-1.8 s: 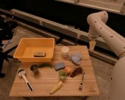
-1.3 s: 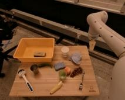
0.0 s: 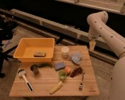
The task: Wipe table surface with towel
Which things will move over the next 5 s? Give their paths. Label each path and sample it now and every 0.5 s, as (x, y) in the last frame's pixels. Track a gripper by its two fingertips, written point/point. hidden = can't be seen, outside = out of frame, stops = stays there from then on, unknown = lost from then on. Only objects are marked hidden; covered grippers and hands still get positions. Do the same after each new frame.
blue-gray towel: (76, 58) (76, 58) (76, 58) (76, 58) (76, 58) (76, 58) (76, 58) (76, 59) (76, 59) (80, 57) (84, 56)
robot's right gripper: (90, 49)/(88, 39) (90, 49)/(88, 39) (87, 52)/(84, 42) (82, 57)/(79, 47) (75, 61)/(72, 52) (73, 61)/(70, 52) (74, 60)/(72, 51) (75, 61)/(74, 52) (75, 61)/(74, 57) (78, 57)/(78, 57) (83, 55)/(83, 55)

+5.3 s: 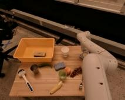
blue-gray towel: (86, 56) (82, 61) (78, 61) (73, 59) (73, 55) (72, 51) (77, 51) (81, 53) (83, 56) (81, 59) (76, 60)
white paper cup: (65, 52) (65, 52) (65, 52) (65, 52) (64, 50) (62, 48) stops
robot's right gripper: (85, 57)/(85, 57) (82, 61)/(82, 61) (78, 62)/(77, 61) (72, 60)/(72, 60) (68, 54)/(68, 54) (72, 52)/(72, 52) (76, 52)/(76, 51) (81, 53)/(80, 53) (84, 57)/(84, 56) (82, 61)/(80, 58) (80, 63)/(73, 57)

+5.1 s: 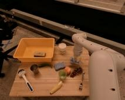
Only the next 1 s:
blue-gray towel: (75, 61) (74, 62) (73, 62)
robot's right gripper: (79, 64)/(71, 57) (75, 62)/(67, 55) (74, 56)/(67, 48)

